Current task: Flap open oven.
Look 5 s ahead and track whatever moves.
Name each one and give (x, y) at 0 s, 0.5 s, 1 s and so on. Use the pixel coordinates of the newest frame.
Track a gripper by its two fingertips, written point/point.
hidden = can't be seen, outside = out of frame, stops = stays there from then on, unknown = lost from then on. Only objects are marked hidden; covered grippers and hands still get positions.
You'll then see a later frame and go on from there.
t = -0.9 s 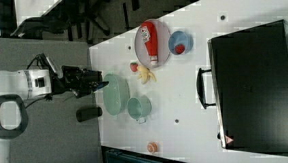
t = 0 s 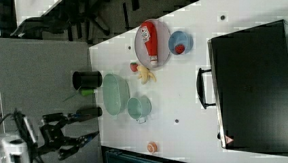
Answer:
oven door with black handle: (208, 88) (208, 88) (208, 88) (208, 88) (208, 88) (208, 88) (208, 88) (208, 88) (206, 88) (203, 88) (202, 87)
black robot gripper: (99, 132)/(96, 115) (115, 124)/(111, 113) (130, 117)/(127, 111) (156, 109)/(152, 106) (181, 100)/(178, 99) (202, 92)/(199, 93) (206, 90)/(203, 91) (211, 88)/(207, 89) (205, 88)/(202, 89) (198, 89)/(195, 89) (194, 90)/(192, 90)

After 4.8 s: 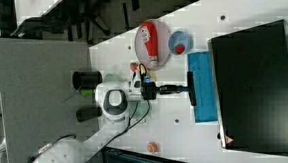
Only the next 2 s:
black robot gripper: (193, 89)/(191, 90) (194, 91)/(192, 91) (196, 93)/(194, 93) (173, 91)/(172, 89) (130, 85)/(128, 81)

